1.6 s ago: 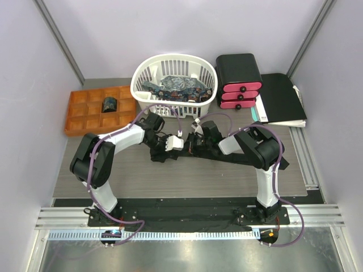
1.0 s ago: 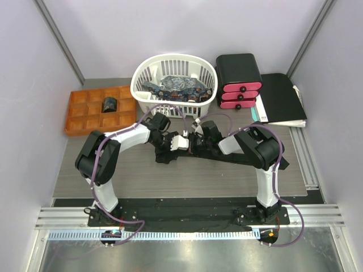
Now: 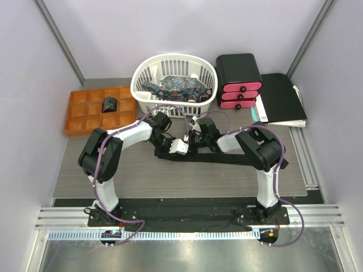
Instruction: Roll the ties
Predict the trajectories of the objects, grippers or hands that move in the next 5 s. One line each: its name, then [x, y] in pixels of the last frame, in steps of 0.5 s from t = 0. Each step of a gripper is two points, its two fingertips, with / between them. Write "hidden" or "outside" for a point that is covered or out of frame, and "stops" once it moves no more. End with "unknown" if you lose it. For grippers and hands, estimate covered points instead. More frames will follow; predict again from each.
robot's left gripper: [170, 157]/[169, 160] [170, 159]/[169, 162] [170, 159]/[169, 162] [167, 155]/[165, 165] [163, 157]/[162, 165] [167, 153]/[167, 158] [176, 156]/[175, 161] [176, 156]/[176, 161] [175, 156]/[175, 161] [175, 156]/[175, 161] [170, 148]/[171, 160]
robot's right gripper: [175, 152]/[175, 152] [174, 152]/[176, 154] [174, 154]/[176, 155] [177, 159]/[177, 159] [177, 157]/[178, 157] [177, 157]/[177, 157] [177, 157]/[177, 157] [182, 153]/[183, 154] [181, 150]/[184, 152] [178, 155]/[179, 156] [184, 157]/[184, 157]

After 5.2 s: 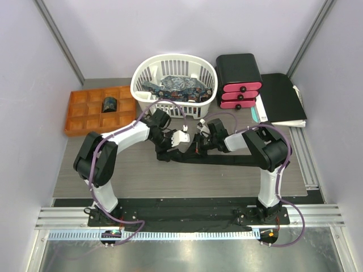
black necktie: [228, 160] [228, 160] [229, 159] [230, 159] [230, 158] [230, 158] [231, 158] [232, 158] [236, 159] stops
robot's left gripper: [169, 149]/[170, 161] [175, 152]/[175, 162] [179, 154]/[179, 161] [178, 152]/[179, 157] [171, 149]/[172, 159] [175, 152]/[175, 157] [184, 151]/[184, 157] [185, 152]/[185, 156] [190, 152]/[190, 156] [190, 152]/[190, 156] [189, 151]/[189, 160]
robot's right gripper: [184, 157]/[184, 157] [185, 156]/[185, 156] [185, 156]/[185, 156] [185, 154]/[185, 154] [185, 154]/[186, 154] [185, 154]/[185, 154] [185, 154]/[185, 154] [186, 153]/[186, 154] [195, 150]/[196, 152] [193, 149]/[195, 150] [196, 152]/[196, 152]

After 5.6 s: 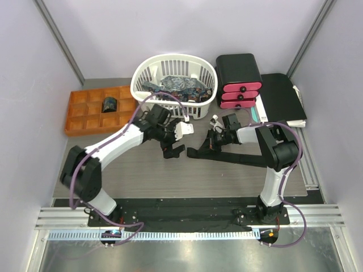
robot's left gripper: [176, 138]/[179, 156] [172, 147]/[176, 164] [177, 154]/[178, 167] [183, 151]/[184, 163] [183, 155]/[183, 160] [192, 155]/[192, 159] [193, 156]/[194, 160] [197, 157]/[197, 161] [197, 157]/[197, 161] [196, 157]/[197, 162] [186, 152]/[188, 165]
robot's right gripper: [199, 153]/[199, 153] [194, 155]/[194, 155] [189, 157]/[189, 157] [191, 157]/[191, 157] [192, 157]/[192, 157] [192, 157]/[192, 157] [193, 158]/[193, 158] [200, 157]/[202, 158] [200, 154]/[203, 156] [199, 157]/[199, 157] [205, 157]/[205, 157]

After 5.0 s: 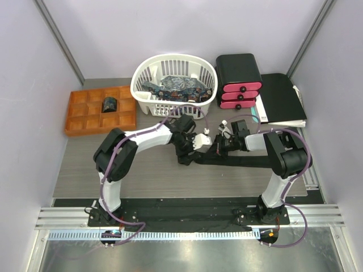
robot's left gripper: [188, 152]/[189, 165] [189, 151]/[191, 164] [197, 151]/[199, 163] [195, 153]/[195, 158] [192, 153]/[192, 158] [191, 153]/[192, 160] [193, 145]/[194, 161] [197, 147]/[197, 162] [198, 147]/[198, 162] [195, 147]/[196, 162] [185, 143]/[189, 157]

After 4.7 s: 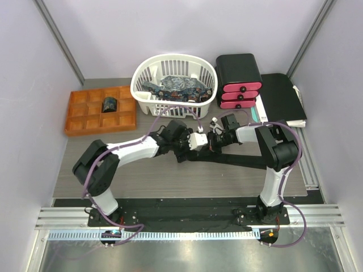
robot's left gripper: [187, 144]/[191, 158] [186, 147]/[188, 162] [193, 148]/[193, 154] [199, 151]/[200, 156] [199, 153]/[199, 157] [199, 154]/[199, 158] [199, 154]/[199, 158] [198, 154]/[198, 158] [197, 152]/[197, 161] [187, 151]/[188, 165] [196, 147]/[197, 160]
robot's right gripper: [199, 156]/[199, 156] [198, 155]/[198, 155] [198, 155]/[198, 155] [197, 155]/[197, 155] [198, 155]/[199, 155] [204, 151]/[206, 152] [199, 154]/[201, 156] [198, 154]/[201, 156] [201, 155]/[201, 155] [205, 156]/[205, 156] [205, 156]/[205, 156]

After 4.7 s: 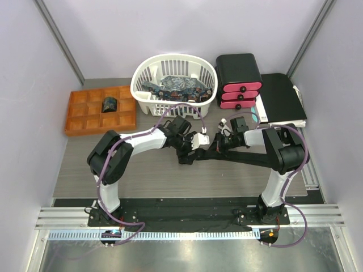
robot's left gripper: [191, 150]/[192, 164] [196, 150]/[197, 159] [195, 153]/[196, 158] [195, 154]/[195, 159] [195, 154]/[195, 159] [192, 150]/[191, 160] [187, 146]/[188, 159] [196, 149]/[196, 157] [198, 148]/[199, 159] [188, 151]/[188, 160] [191, 152]/[191, 157]
robot's right gripper: [205, 156]/[205, 156] [200, 157]/[200, 157] [196, 157]/[196, 157] [204, 151]/[206, 152] [197, 152]/[200, 154] [199, 155]/[199, 155] stops

